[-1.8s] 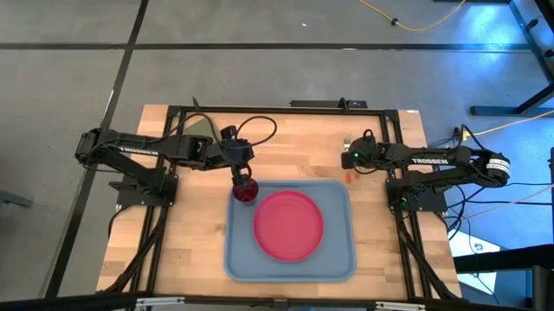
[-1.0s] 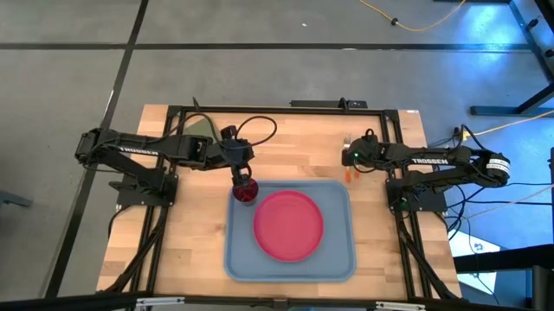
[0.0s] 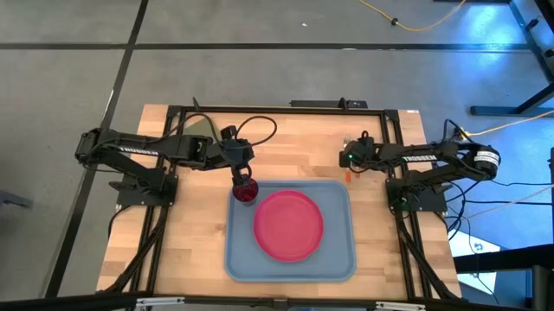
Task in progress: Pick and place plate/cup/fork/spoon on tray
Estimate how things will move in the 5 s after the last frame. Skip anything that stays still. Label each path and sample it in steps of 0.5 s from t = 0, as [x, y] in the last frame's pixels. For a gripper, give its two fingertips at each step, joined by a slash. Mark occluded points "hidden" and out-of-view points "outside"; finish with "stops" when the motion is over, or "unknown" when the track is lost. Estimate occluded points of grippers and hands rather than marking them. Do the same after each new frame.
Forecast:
spoon with orange handle: [354, 158] [354, 158] [353, 158] [346, 165] [340, 189] [341, 210] [336, 214] hidden hidden hidden hidden
robot's right gripper: [356, 159]/[358, 159] [356, 159]/[359, 159] [356, 159]/[357, 159] [349, 162]/[349, 162] [336, 188]/[336, 188] [339, 210]/[339, 210] stops

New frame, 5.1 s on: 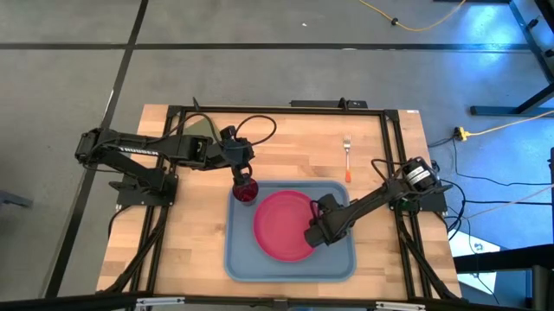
robot's right gripper: [336, 214]/[338, 213] [337, 214]/[338, 213] [337, 214]/[338, 214] [337, 214]/[338, 214] [337, 214]/[339, 213] [335, 211]/[336, 211] [332, 210]/[334, 209] [332, 210]/[333, 209] [336, 206]/[338, 206] [326, 179]/[327, 179] [326, 174]/[327, 173]

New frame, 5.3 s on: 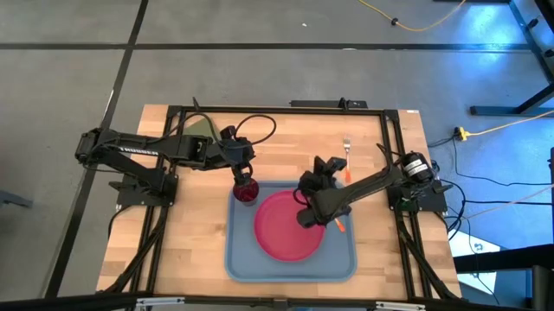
robot's right gripper: [317, 159]/[318, 158] [312, 152]/[313, 151] [307, 141]/[308, 141] [347, 121]/[348, 121] [357, 140]/[358, 140] [334, 130]/[335, 129] [347, 127]/[348, 126] [347, 134]/[348, 133] [348, 146]/[349, 146] [343, 144]/[344, 144] [345, 146]/[348, 145]

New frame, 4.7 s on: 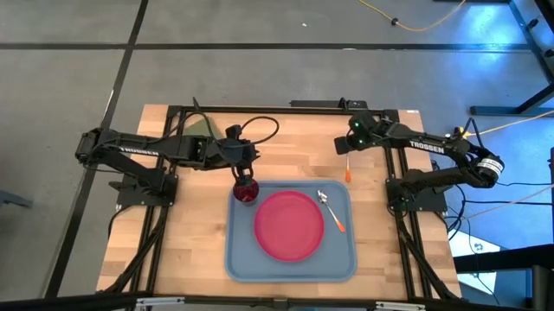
robot's right gripper: [344, 144]/[345, 144] [344, 150]/[349, 149] [345, 156]/[350, 155] [345, 156]/[350, 156] [344, 156]/[349, 155] [346, 159]/[351, 158] [344, 159]/[349, 159] [345, 158]/[348, 157] [346, 158]/[347, 157] [346, 156]/[347, 156] [341, 162]/[341, 162]

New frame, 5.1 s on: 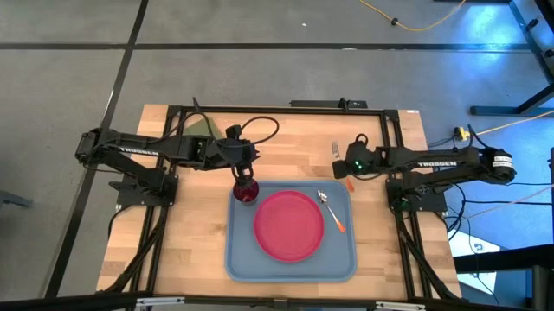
fork with orange handle: [343, 167] [339, 180] [338, 189] [337, 196] [336, 204] [335, 204] [335, 205] [333, 206] stops
robot's right gripper: [341, 165]/[341, 165] [338, 180]/[338, 180] [338, 198]/[339, 197] [340, 201]/[341, 201] [337, 202]/[337, 202] [335, 203]/[337, 202] [335, 204]/[337, 204] [332, 204]/[335, 203] [330, 207]/[333, 206] stops

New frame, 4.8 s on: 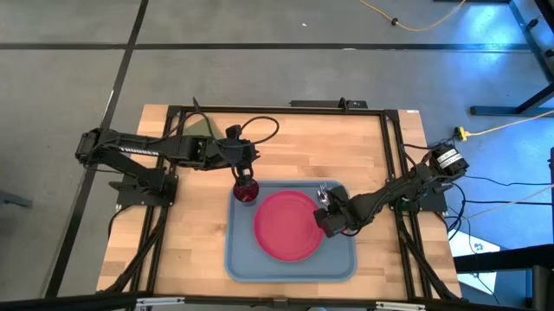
fork with orange handle: [330, 208] [330, 208] [331, 208] [330, 208] [330, 207] [330, 206] [331, 209] [331, 209] [334, 213] [338, 218] [338, 224]
robot's right gripper: [331, 209]/[332, 208] [331, 210]/[332, 210] [330, 212]/[330, 212] [327, 218]/[328, 218] [328, 216]/[328, 216] [332, 200]/[333, 200] [329, 194]/[329, 194] [328, 196]/[328, 196] [330, 199]/[330, 198] [335, 204]/[335, 204] [336, 211]/[336, 211]

